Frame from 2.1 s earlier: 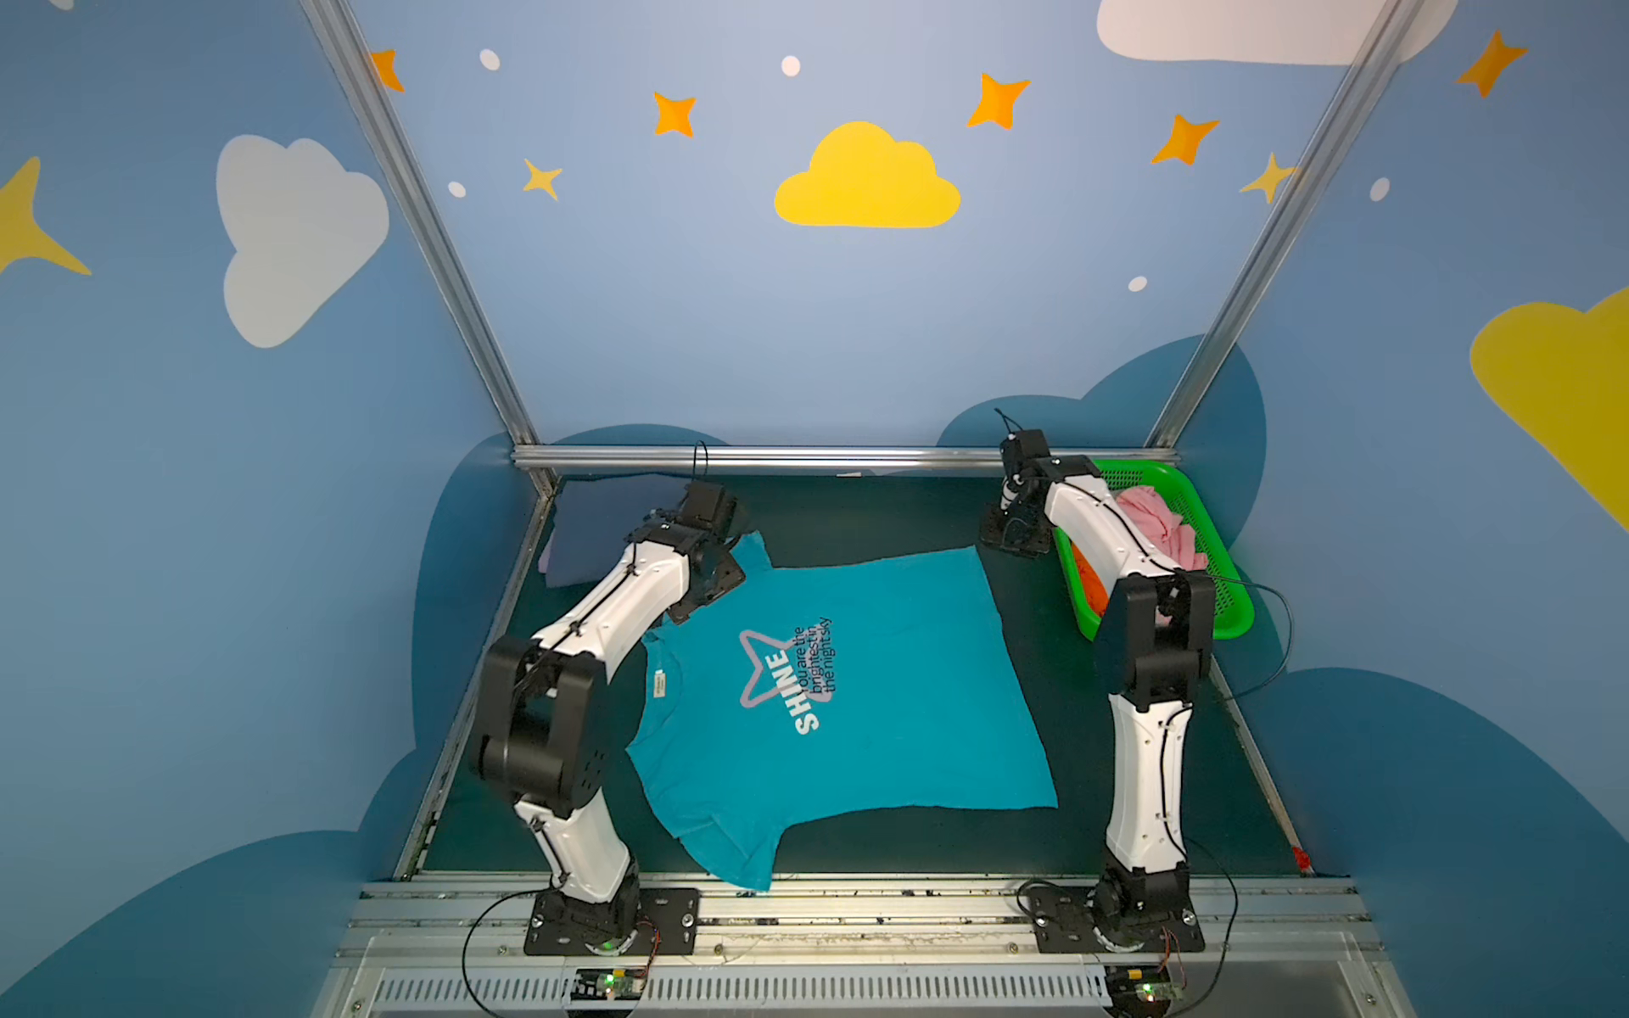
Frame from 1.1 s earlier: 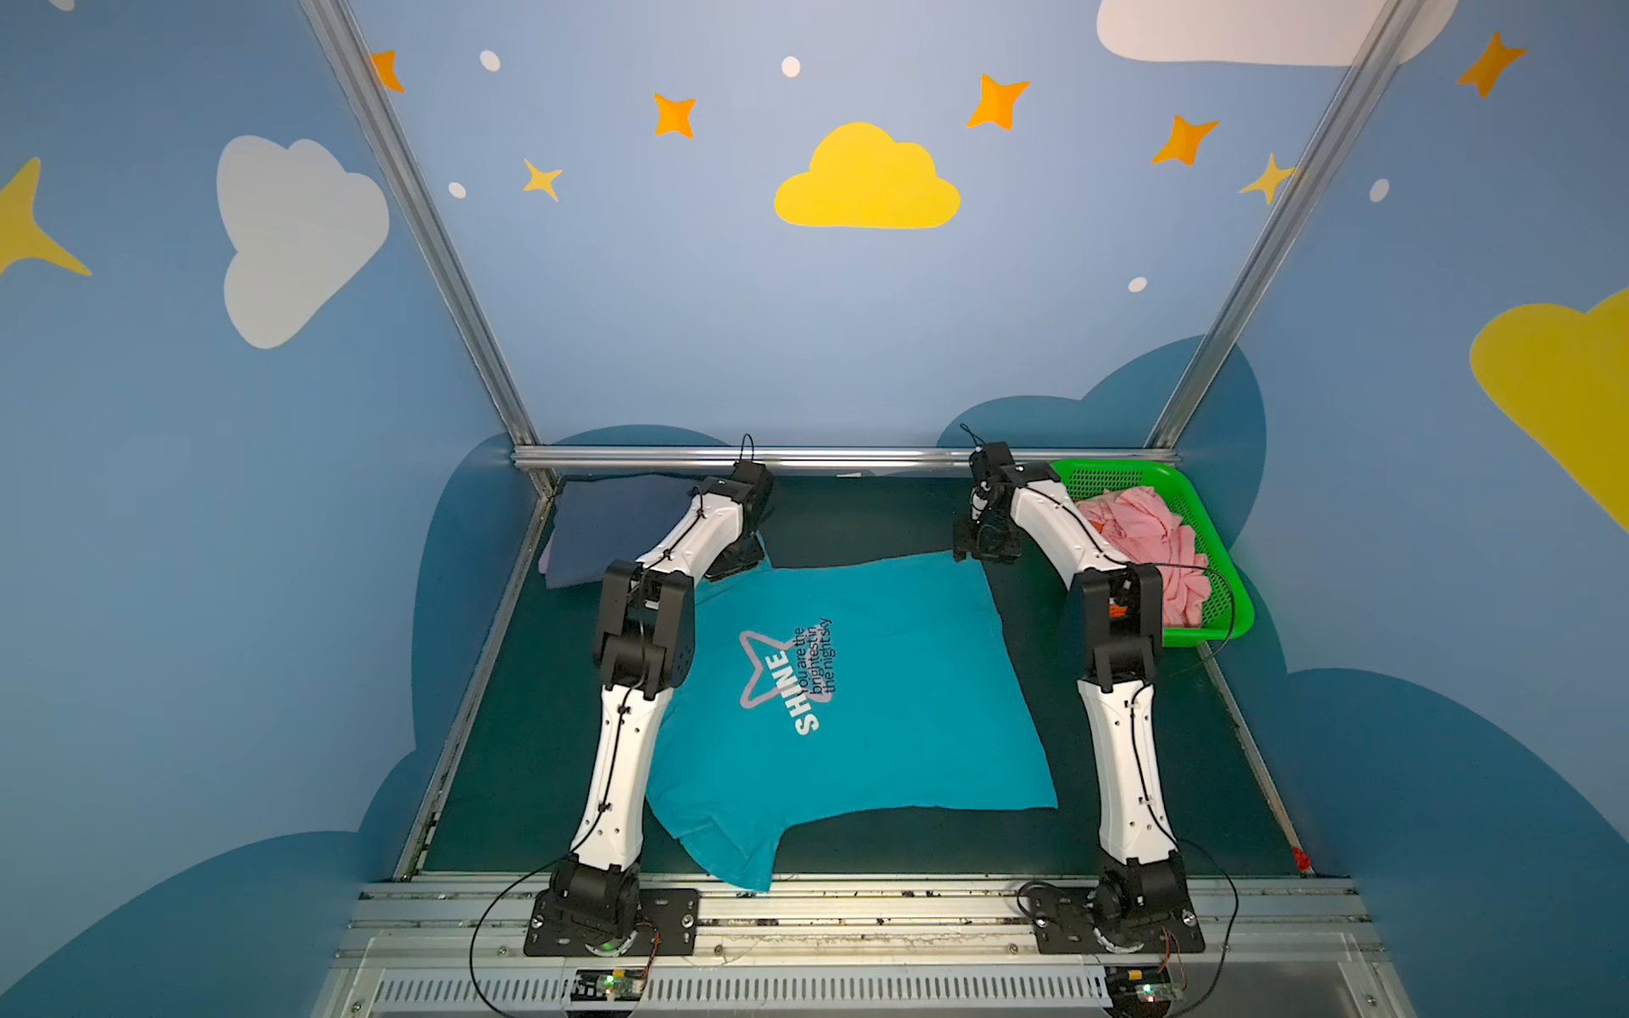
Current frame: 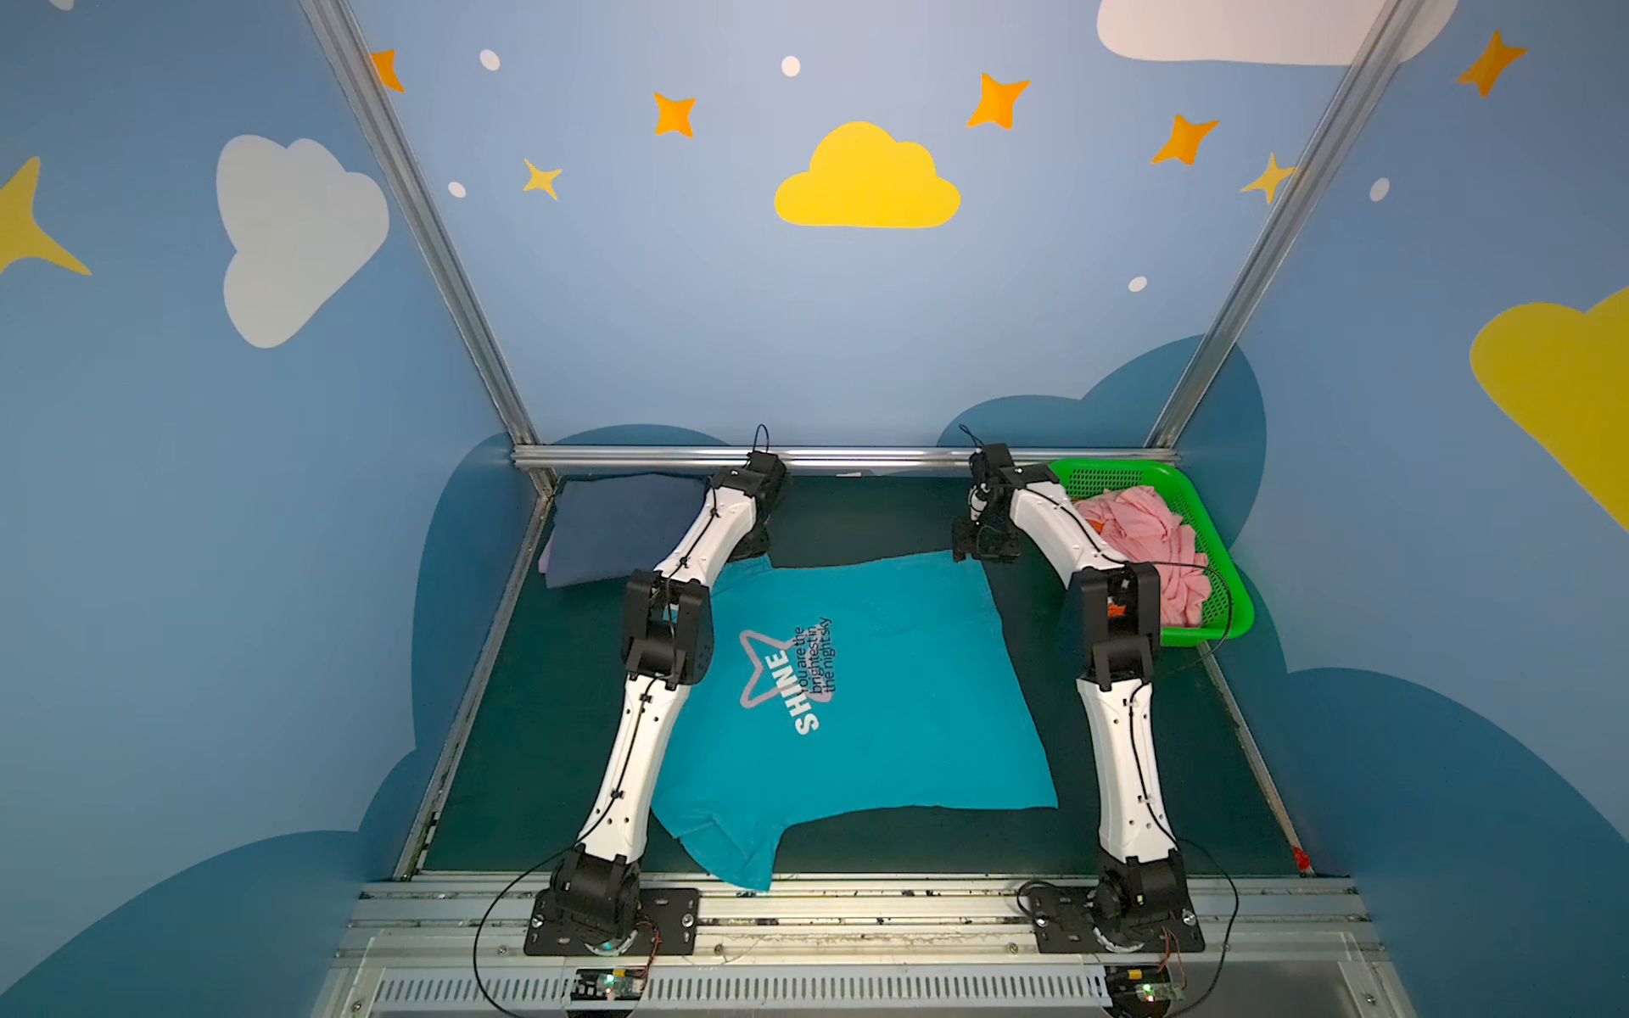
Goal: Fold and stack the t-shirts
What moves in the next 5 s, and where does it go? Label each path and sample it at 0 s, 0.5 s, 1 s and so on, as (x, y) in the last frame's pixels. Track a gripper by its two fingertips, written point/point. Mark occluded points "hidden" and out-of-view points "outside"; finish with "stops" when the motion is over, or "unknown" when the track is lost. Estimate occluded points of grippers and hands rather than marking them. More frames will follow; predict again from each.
teal printed t-shirt: (835, 700) (835, 700) (834, 697) (832, 695) (833, 696) (836, 706) (837, 723) stops
robot's left gripper: (712, 555)/(737, 552) (720, 563)/(720, 563) (708, 512)/(709, 512) (700, 502)/(700, 502) (694, 540)/(694, 540) (676, 643)/(676, 643) (677, 683)/(677, 683) (659, 701)/(680, 696) (683, 677)/(721, 672) (720, 643)/(762, 643) (700, 648)/(740, 647)
robot's right gripper: (956, 557)/(986, 559) (953, 560)/(982, 563) (961, 551)/(994, 556) (959, 541)/(959, 541) (974, 543)/(974, 543) (990, 583)/(990, 583) (1005, 619)/(1005, 619) (1001, 629)/(1021, 636) (984, 595)/(984, 595) (956, 627)/(956, 627) (965, 660)/(965, 660)

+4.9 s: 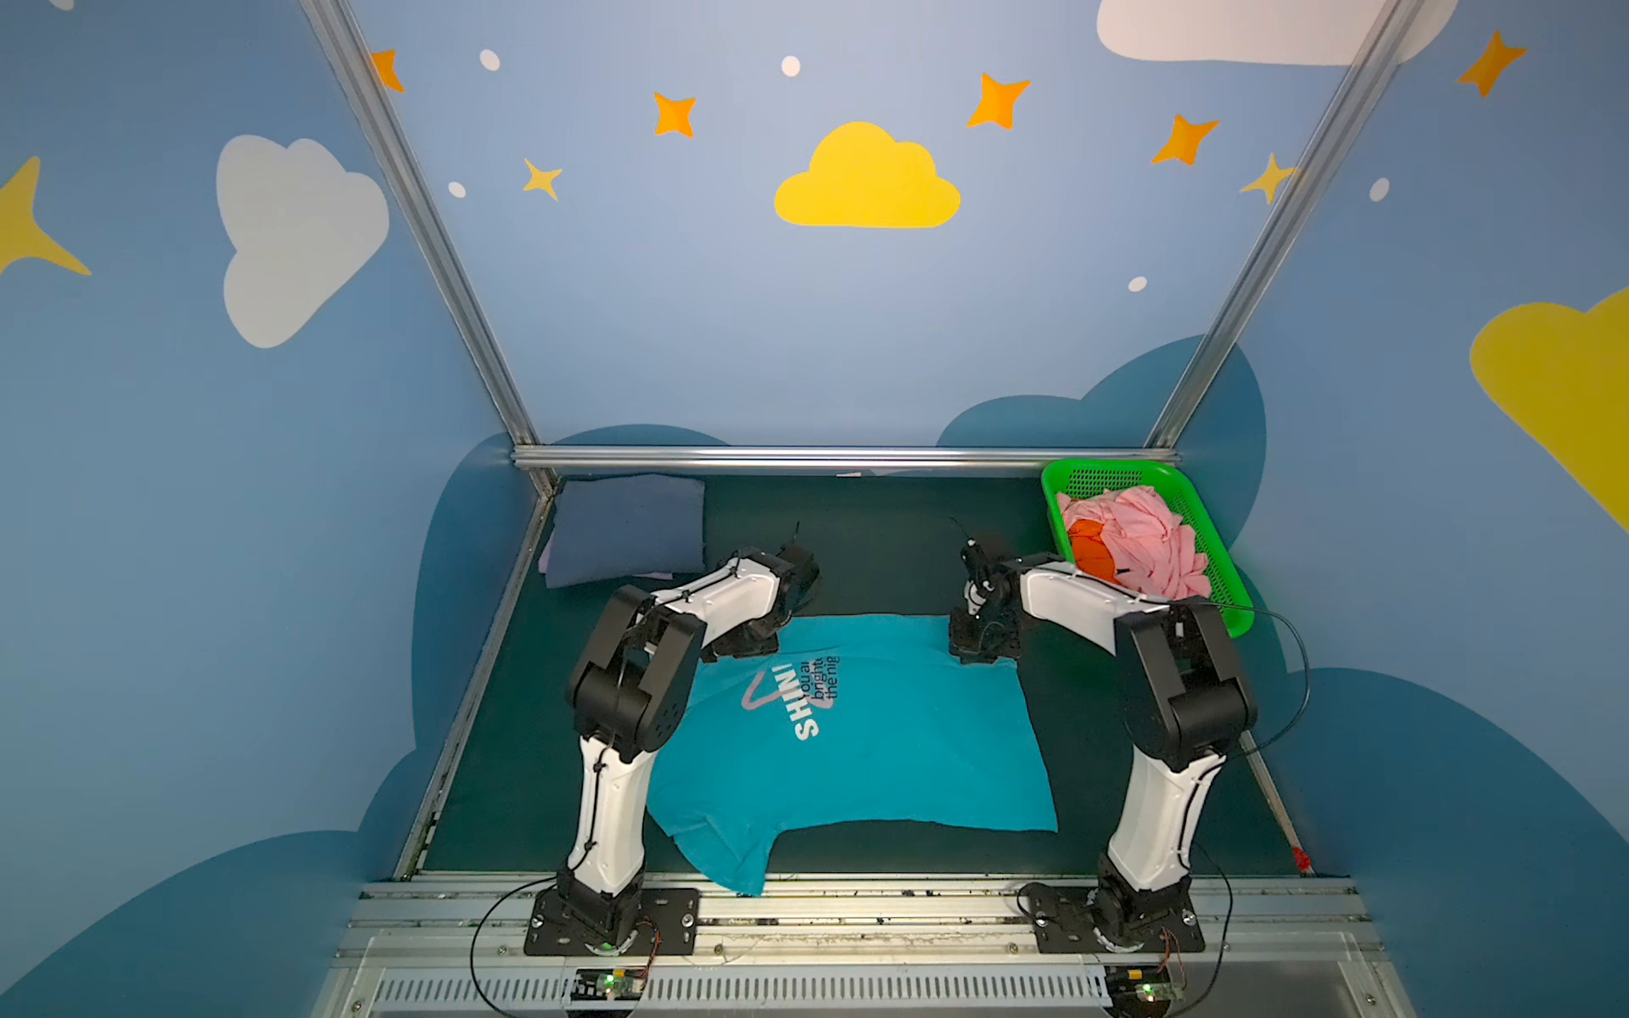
robot's left gripper: (701, 650)/(741, 648) (708, 639)/(743, 638) (733, 645)/(734, 645) (756, 712)/(771, 713) (742, 700)/(766, 699) (691, 744)/(719, 735) (689, 742)/(716, 730) (682, 744)/(712, 730) (689, 737)/(701, 731) (674, 738)/(679, 735) (665, 764)/(694, 749)

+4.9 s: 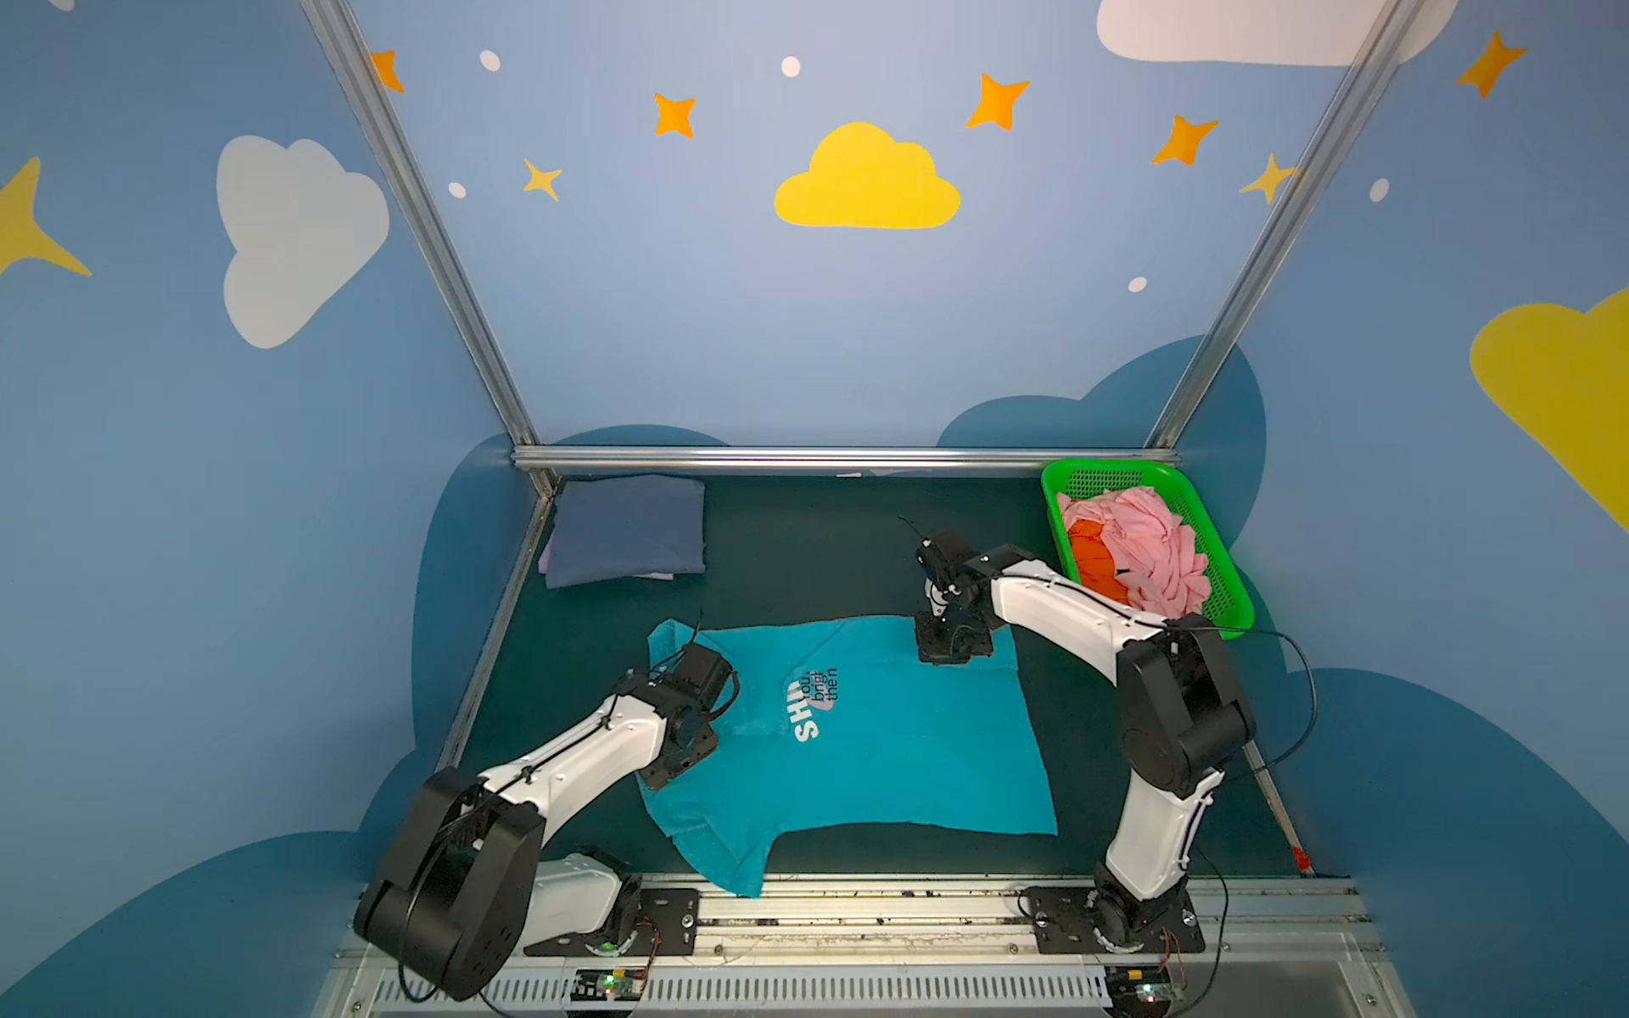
robot's left gripper: (661, 766)/(693, 748) (671, 753)/(695, 739) (683, 740)/(689, 736) (684, 724)/(684, 724) (664, 748)/(697, 730) (685, 729)/(687, 728) (677, 738)/(681, 736) (655, 736)/(690, 714) (684, 655)/(706, 643) (664, 674)/(677, 666) (616, 707)/(639, 691)
robot's right gripper: (933, 660)/(933, 660) (933, 661)/(933, 661) (932, 663)/(932, 663) (931, 665)/(931, 665) (929, 666)/(929, 666) (929, 664)/(929, 664) (927, 662)/(927, 662) (925, 656)/(925, 656) (907, 623)/(907, 623) (938, 637)/(938, 638) (947, 635)/(947, 635)

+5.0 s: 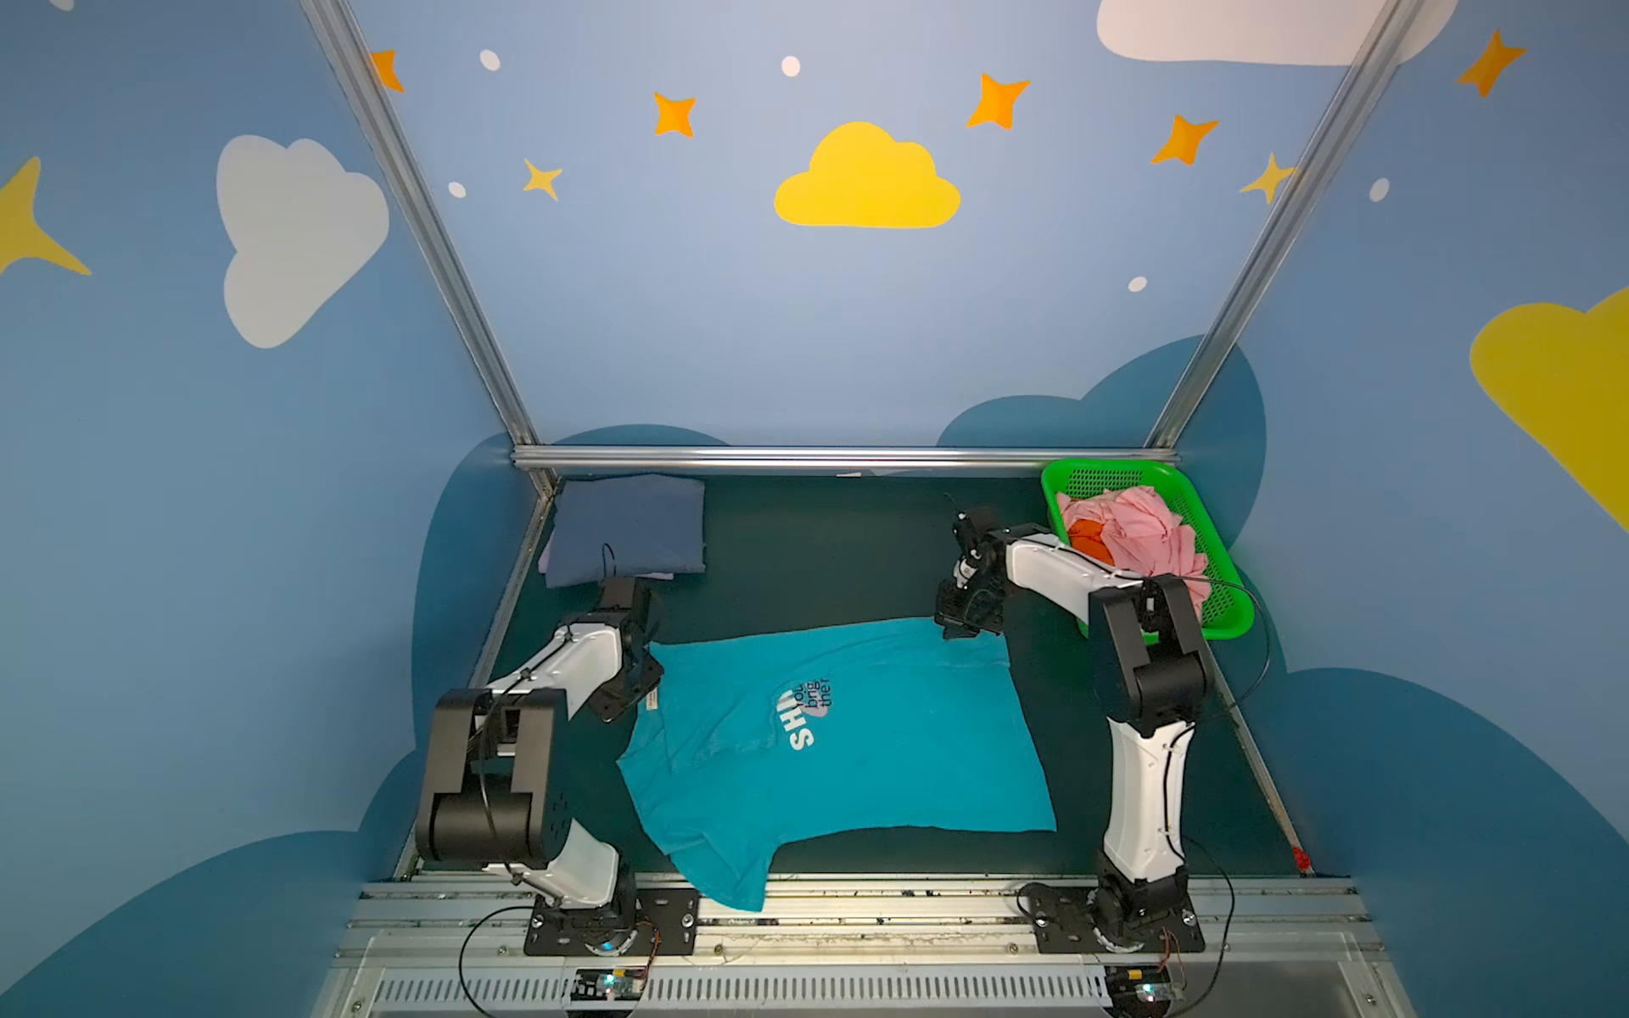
teal printed t-shirt: (830, 741) (830, 739) (830, 733) (839, 696) (845, 669) stops
robot's left gripper: (615, 707)/(638, 691) (667, 688)/(693, 674) (704, 686)/(728, 675) (734, 619)/(756, 611) (698, 598)/(721, 587) (682, 760)/(720, 743) (695, 754)/(702, 751) (711, 772)/(712, 772) (721, 805)/(721, 805) (707, 804)/(708, 804) (700, 794)/(701, 794)
robot's right gripper: (948, 635)/(948, 635) (963, 628)/(963, 628) (949, 638)/(949, 638) (960, 579)/(960, 579) (981, 544)/(981, 544) (974, 661)/(974, 661) (992, 681)/(992, 681) (1005, 701)/(1005, 701) (1015, 736)/(1035, 743) (1019, 758)/(1062, 779) (1035, 758)/(1036, 759)

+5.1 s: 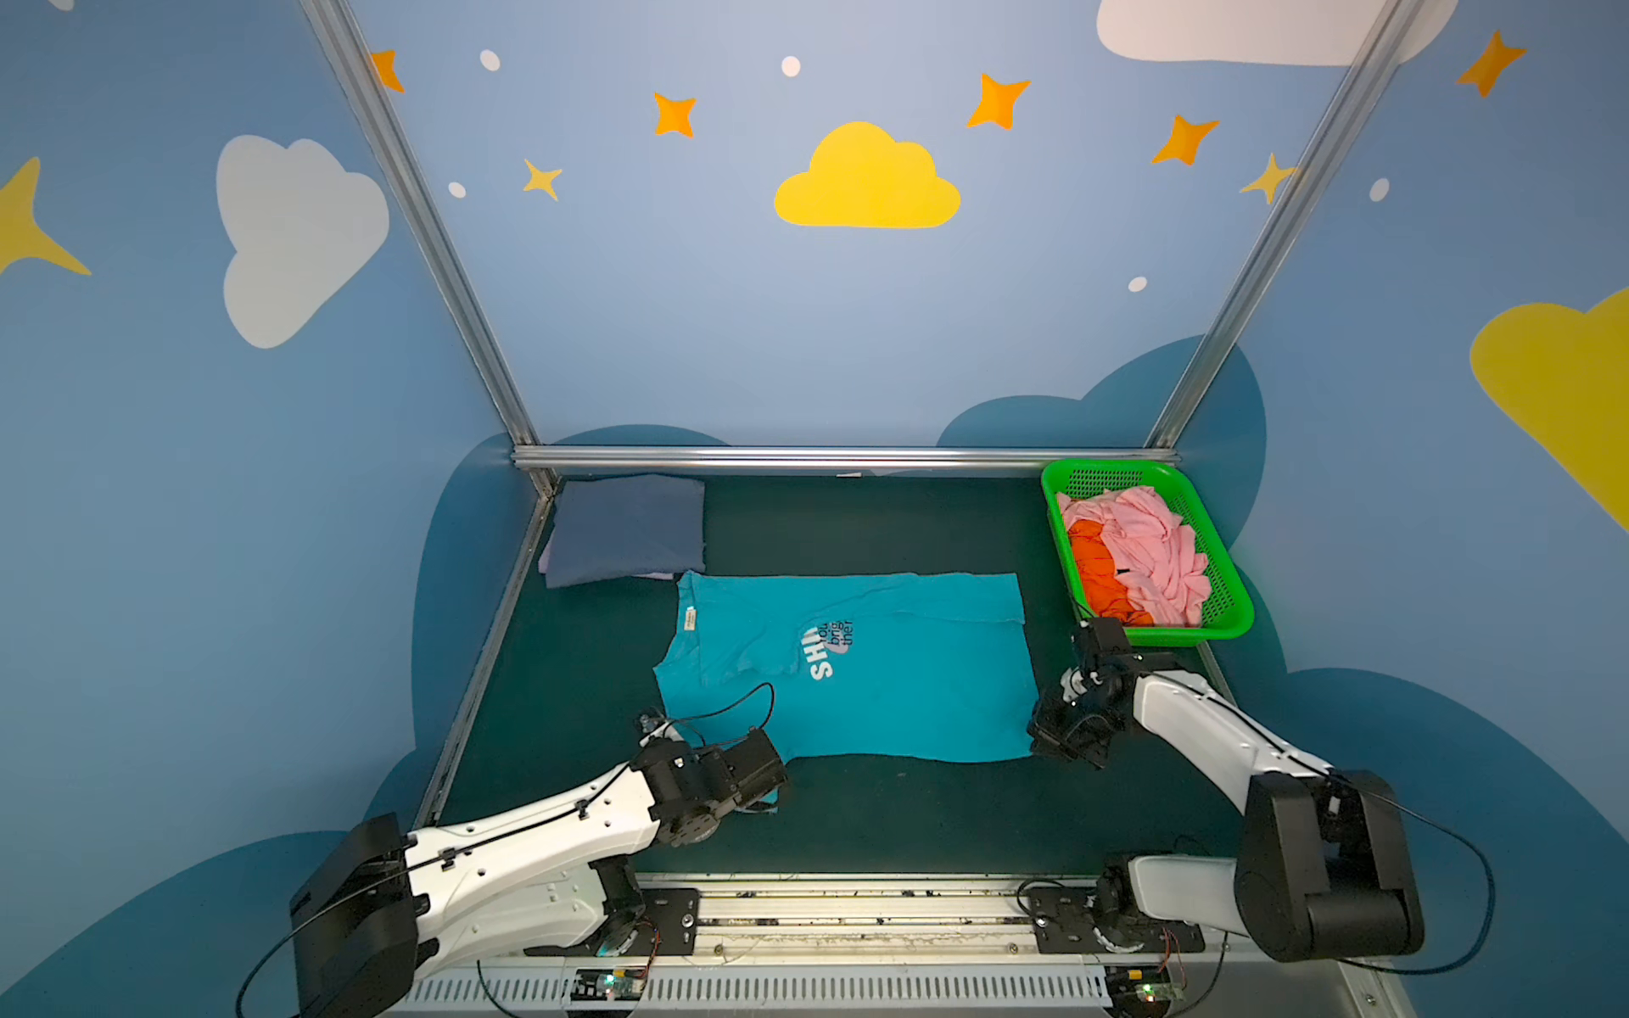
teal printed t-shirt: (845, 672) (848, 652) (852, 640) stops
robot's left gripper: (700, 786)/(700, 786) (705, 688)/(705, 687) (712, 643)/(713, 643) (710, 625)/(710, 625) (713, 571)/(730, 565) (712, 684)/(714, 683) (692, 711)/(695, 710) (685, 711)/(688, 709) (685, 706)/(687, 705) (676, 709)/(679, 707) (713, 648)/(716, 647)
robot's right gripper: (1035, 747)/(1035, 747) (1033, 675)/(1034, 675) (1029, 653)/(1029, 653) (1027, 632)/(1027, 633) (1015, 590)/(1035, 602) (905, 645)/(905, 645) (785, 701)/(785, 701) (771, 685)/(771, 685) (769, 633)/(769, 633) (841, 592)/(841, 592) (923, 654)/(923, 654)

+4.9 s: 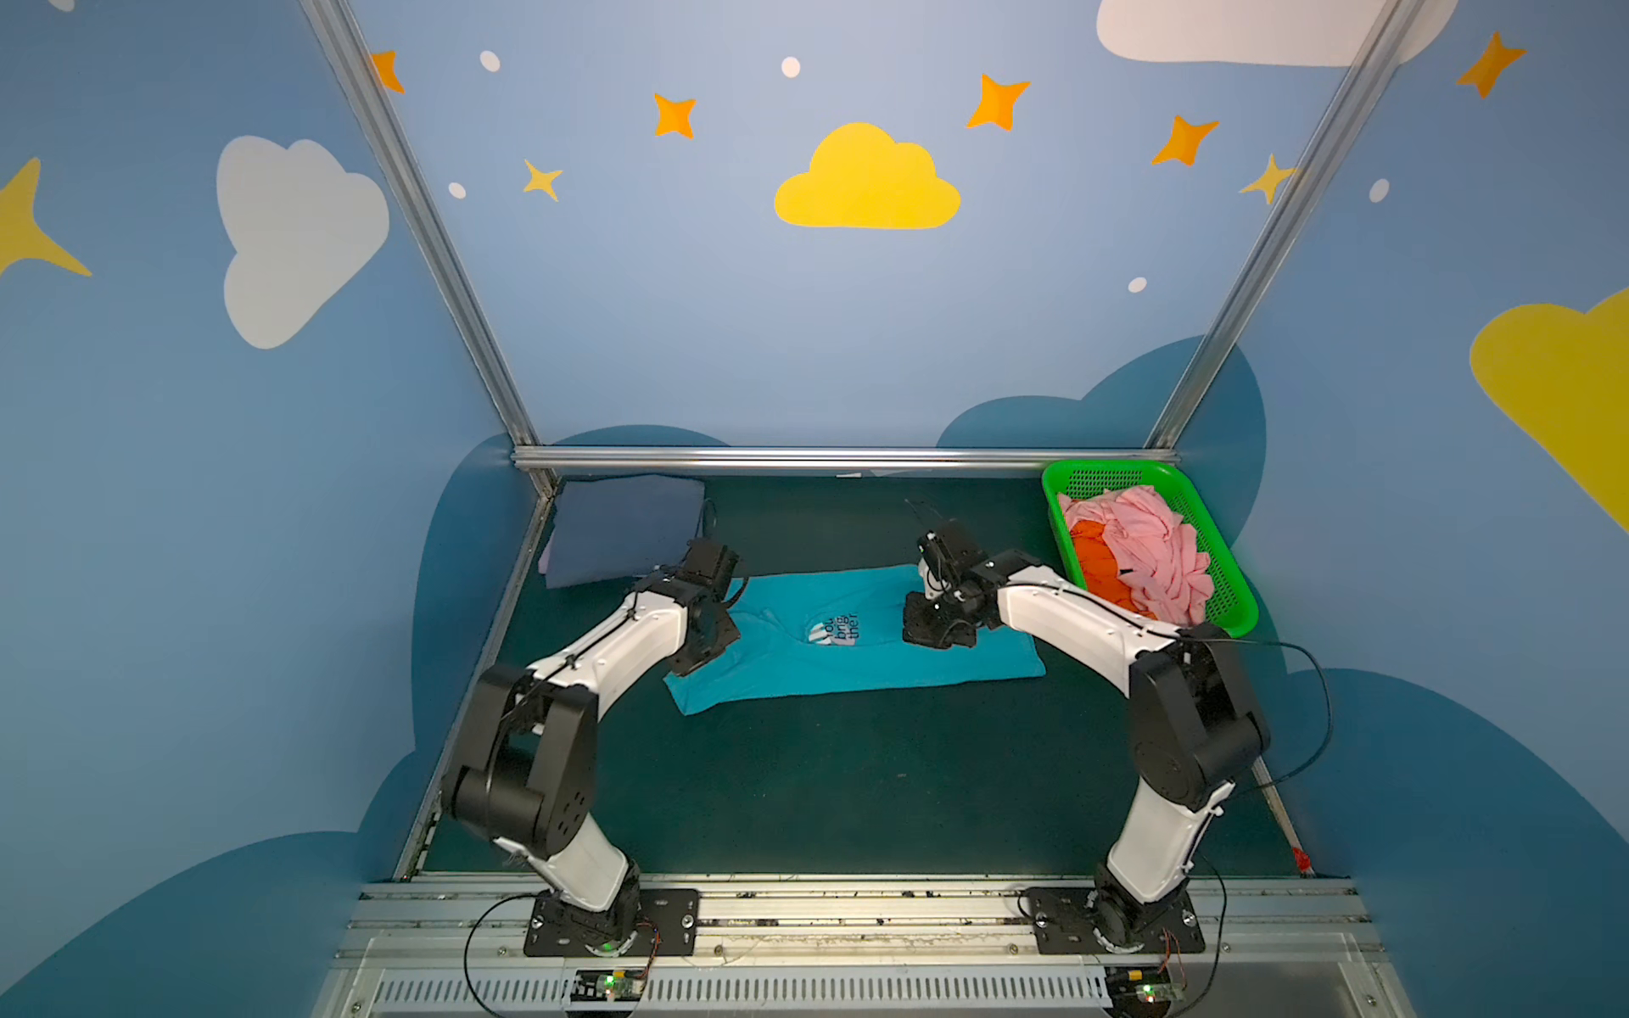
teal printed t-shirt: (855, 634) (855, 634) (855, 634) (858, 636) (878, 657) (919, 700) stops
robot's left gripper: (704, 648)/(707, 647) (723, 574)/(726, 573) (748, 613)/(752, 612) (749, 644)/(752, 643) (780, 607)/(783, 607) (883, 575)/(886, 574) (813, 544)/(834, 540) (795, 616)/(818, 609) (779, 587)/(799, 579) (777, 602)/(797, 593) (787, 603)/(815, 588)
robot's right gripper: (911, 637)/(911, 637) (947, 688)/(947, 688) (975, 676)/(975, 676) (962, 669)/(962, 669) (936, 737)/(936, 737) (836, 754)/(836, 754) (967, 687)/(978, 688) (935, 583)/(954, 587) (876, 538)/(897, 542) (859, 537)/(877, 542) (861, 541)/(861, 541)

